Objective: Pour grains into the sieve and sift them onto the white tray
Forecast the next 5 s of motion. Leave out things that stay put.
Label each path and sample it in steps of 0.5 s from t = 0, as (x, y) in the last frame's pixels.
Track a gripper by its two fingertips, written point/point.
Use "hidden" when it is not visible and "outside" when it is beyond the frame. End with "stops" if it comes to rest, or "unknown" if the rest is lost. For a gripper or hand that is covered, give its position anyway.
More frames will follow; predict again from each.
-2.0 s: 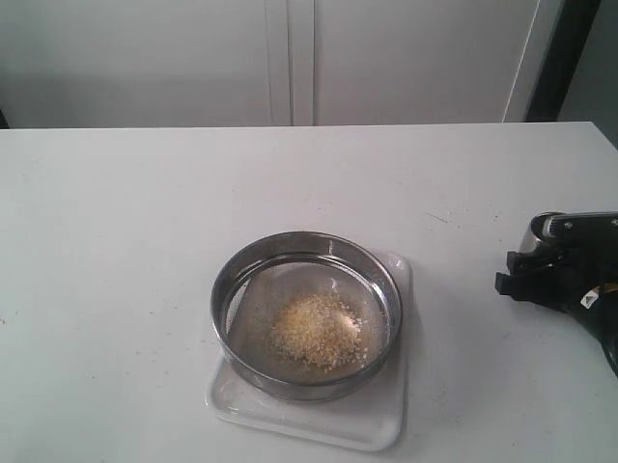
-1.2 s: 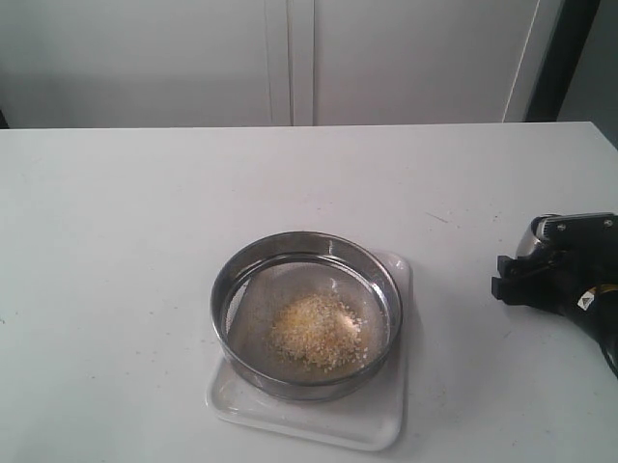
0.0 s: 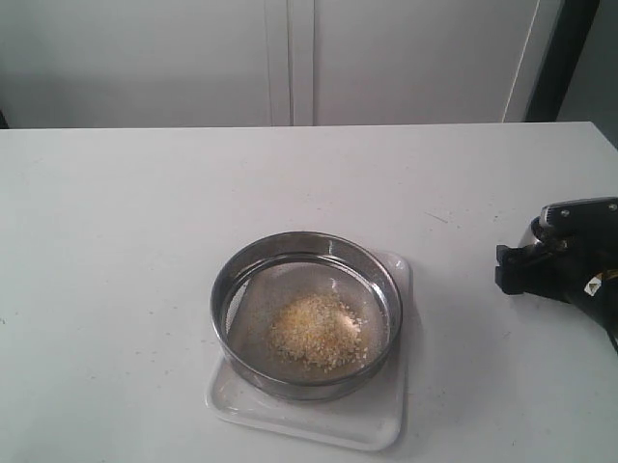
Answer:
robot's right gripper: (505, 252)/(583, 247) (517, 200)/(602, 193) (543, 155)/outside (609, 164)/(609, 164) outside outside outside stops

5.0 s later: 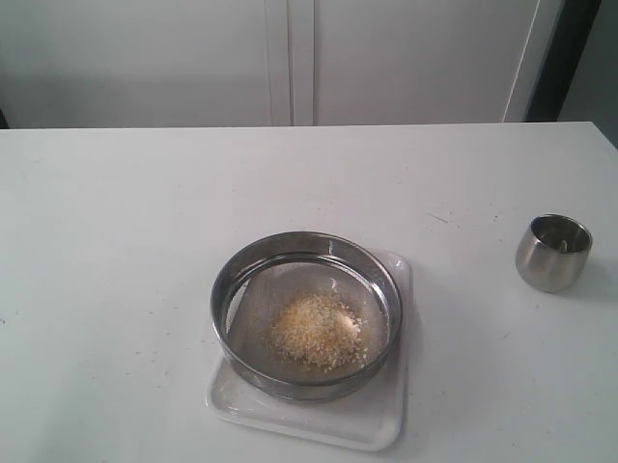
robot's left gripper: outside outside outside outside outside outside outside (93, 212)/(96, 212) (183, 217)/(186, 218) (195, 230)/(229, 233) (203, 261)/(244, 264)

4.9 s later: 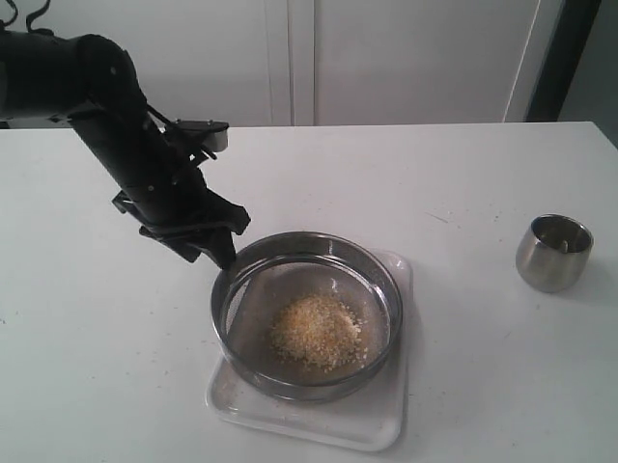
round metal sieve: (306, 314) (306, 314) (302, 311) (298, 307) (301, 289) (300, 282) (297, 278) (292, 285) (288, 296) (295, 296) (295, 291)
robot's left gripper: (198, 253)/(239, 257) (207, 282)/(247, 285) (211, 295)/(245, 297) (223, 294)/(238, 294) (233, 253)/(248, 253) (225, 259)/(240, 260) (221, 255)/(236, 255) (226, 248)/(241, 248) (232, 232)/(247, 231) (236, 234)/(251, 234) (228, 239)/(243, 239)

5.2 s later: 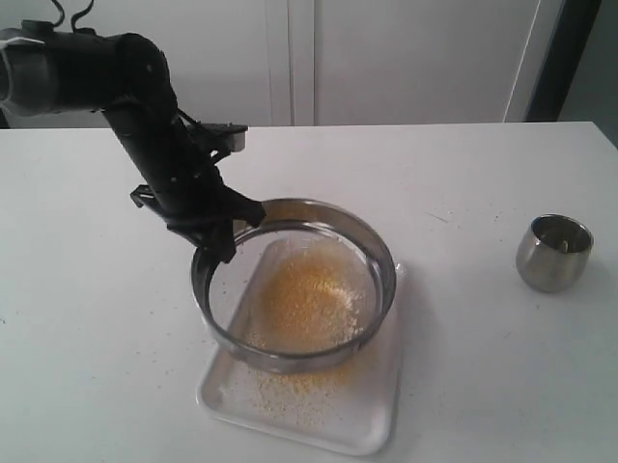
round metal sieve: (294, 286) (327, 256) (322, 247) (312, 250) (297, 281) (306, 271) (311, 252) (296, 242) (287, 255) (295, 279) (314, 266)
robot's left gripper: (220, 252)/(236, 253) (250, 238)/(265, 237) (248, 228)/(261, 224) (245, 248)/(258, 245) (232, 249)/(247, 250) (240, 224)/(255, 223) (229, 244)/(243, 242) (213, 242)/(228, 243) (196, 258)/(211, 261) (233, 254)/(247, 257) (271, 226)/(284, 225)

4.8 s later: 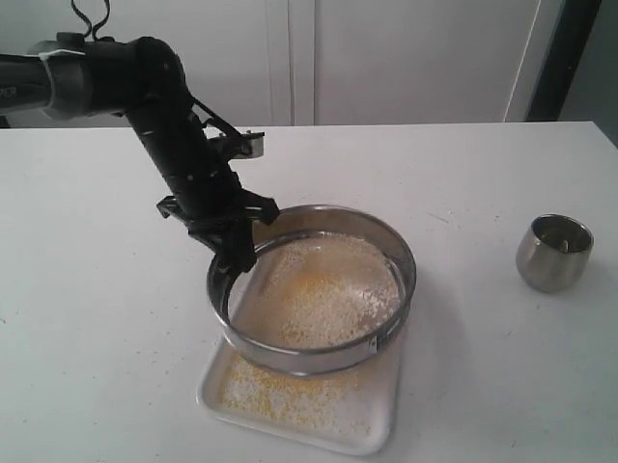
round metal sieve: (311, 290) (318, 231) (325, 243) (324, 257) (314, 276) (316, 292) (337, 270) (328, 291) (304, 311) (350, 279) (336, 284)
robot's left gripper: (246, 260)/(259, 260) (255, 234)/(268, 229) (271, 238)/(283, 233) (249, 237)/(263, 239) (226, 245)/(239, 249) (261, 228)/(274, 231) (267, 219)/(280, 220) (258, 240)/(271, 241) (238, 260)/(251, 264) (277, 241)/(289, 243) (269, 240)/(282, 242)

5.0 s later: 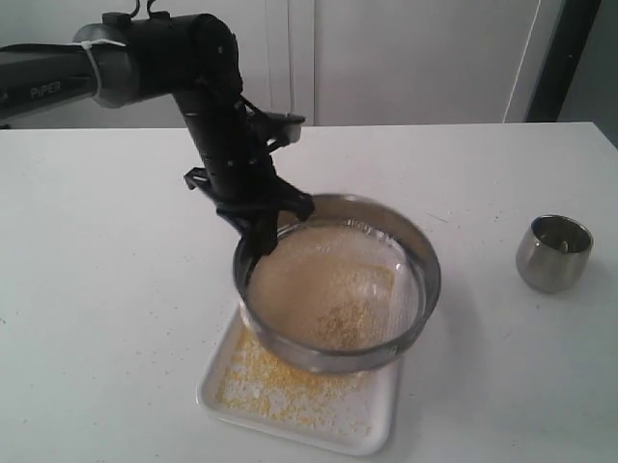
round metal sieve: (336, 284) (328, 298) (360, 237) (319, 294) (333, 291) (343, 282) (331, 278) (317, 265) (298, 216) (296, 180) (270, 153)
robot's left gripper: (269, 240)/(282, 242) (258, 251)/(271, 254) (288, 204)/(300, 206) (253, 241)/(265, 244) (260, 243)/(272, 246) (270, 238)/(282, 240) (253, 243)/(266, 245) (242, 209)/(256, 212) (201, 176)/(214, 177) (229, 155)/(241, 156) (226, 139)/(237, 138)

